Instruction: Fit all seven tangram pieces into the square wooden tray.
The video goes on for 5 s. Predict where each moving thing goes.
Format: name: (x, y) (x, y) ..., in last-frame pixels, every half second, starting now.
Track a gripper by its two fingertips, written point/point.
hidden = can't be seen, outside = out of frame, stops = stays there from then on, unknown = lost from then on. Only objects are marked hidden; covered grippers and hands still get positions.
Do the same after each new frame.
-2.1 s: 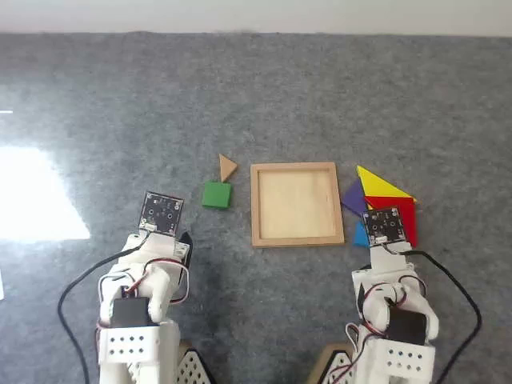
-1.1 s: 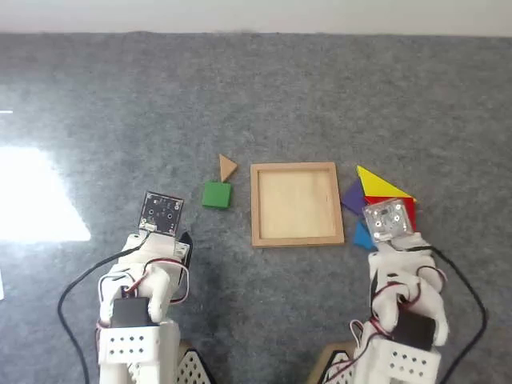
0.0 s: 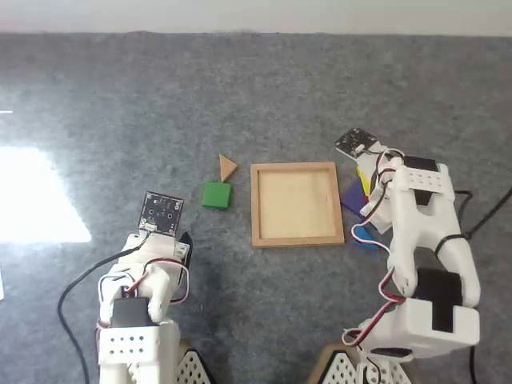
large red triangle: hidden hidden hidden (423, 211) (429, 212) (434, 214) (432, 216) (432, 221) (434, 226) stops
right gripper: (401, 202)/(390, 211) (407, 200)/(396, 211) (418, 201)/(406, 211) (429, 201)/(418, 212) (437, 203)/(425, 214) (442, 206)/(428, 218) (446, 206)/(426, 218) (454, 212)/(424, 222) (458, 222)/(422, 227) (459, 227)/(424, 231) (461, 225)/(426, 229)

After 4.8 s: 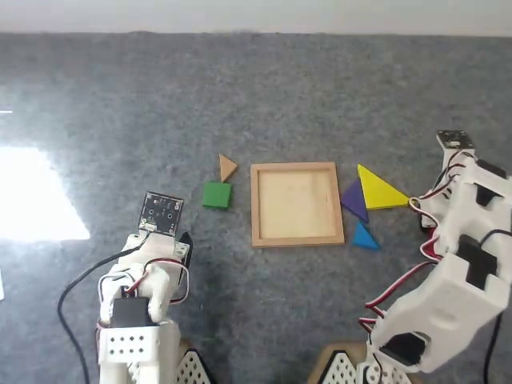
large red triangle: (437, 226) (439, 225) (426, 232) (410, 238) stops
right gripper: (459, 226)/(425, 230) (463, 224)/(428, 227) (452, 209)/(420, 212) (407, 182)/(376, 188) (415, 203)/(384, 204) (423, 226)/(390, 222) (423, 229)/(389, 225) (423, 229)/(388, 226) (422, 229)/(387, 226) (422, 237)/(387, 232) (430, 238)/(393, 230)

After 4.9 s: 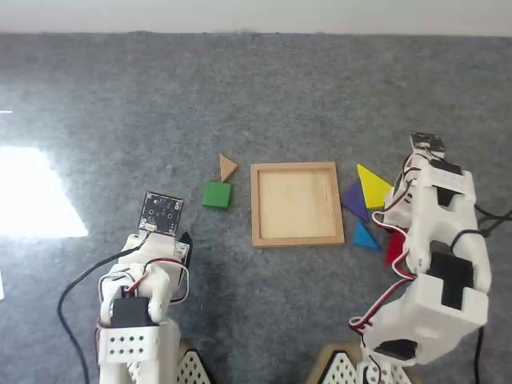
right gripper: (429, 238)/(392, 230) (435, 239)/(399, 226) (430, 249)/(395, 235) (426, 255)/(392, 239) (427, 250)/(393, 234) (420, 230)/(386, 216) (435, 245)/(395, 215) (432, 255)/(391, 227) (429, 256)/(389, 231) (429, 255)/(389, 232) (428, 251)/(389, 229)

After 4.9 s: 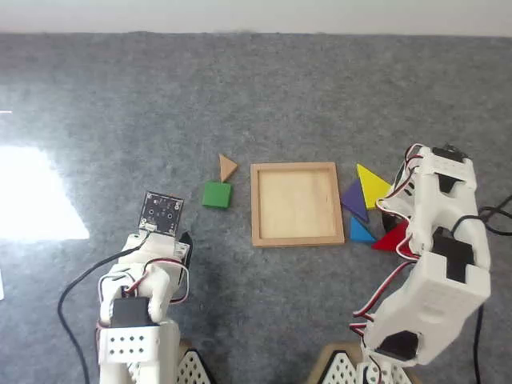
large red triangle: (406, 234) (406, 233) (406, 232) (407, 233) (408, 236) (411, 243) (411, 244) (410, 243) (405, 240) stops
right gripper: (428, 252)/(389, 230) (430, 248)/(390, 224) (432, 245)/(391, 218) (432, 247)/(393, 221) (430, 253)/(394, 230) (429, 259)/(396, 239) (429, 259)/(396, 239) (428, 258)/(396, 238) (426, 251)/(394, 230) (425, 248)/(391, 227) (420, 251)/(387, 230)

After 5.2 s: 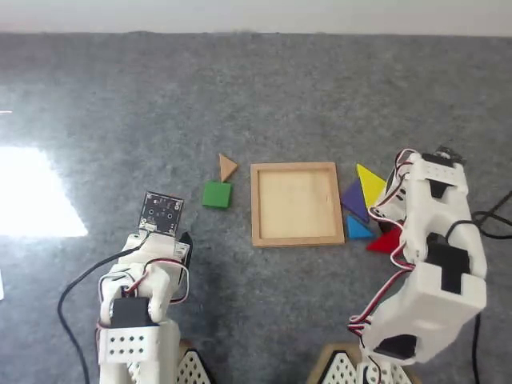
large red triangle: (402, 238) (398, 235) (386, 237) (384, 237) (382, 236) (394, 218) (408, 208) (415, 210) (419, 192) (398, 196) (385, 197)
small blue triangle: (358, 230) (358, 230) (354, 226) (353, 225) (352, 223) stops
right gripper: (417, 253)/(385, 232) (414, 250)/(385, 230) (416, 243)/(383, 218) (405, 248)/(375, 224) (395, 251)/(367, 226) (409, 235)/(382, 212) (426, 224)/(401, 202) (436, 226)/(410, 201) (438, 208)/(411, 185) (416, 210)/(390, 186) (407, 203)/(377, 186)

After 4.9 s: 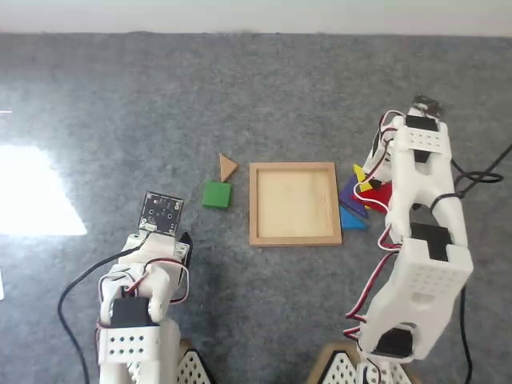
large red triangle: (385, 195) (384, 202) (384, 206) (384, 206) (384, 206) (384, 206) (384, 206) (384, 206) (381, 204) (375, 206) (370, 214)
right gripper: (406, 203)/(376, 186) (412, 201)/(381, 186) (425, 211)/(395, 195) (437, 219)/(408, 198) (425, 214)/(396, 193) (410, 210)/(379, 192) (404, 211)/(374, 193) (402, 215)/(373, 195) (399, 213)/(372, 193) (394, 210)/(372, 191) (389, 210)/(372, 195)

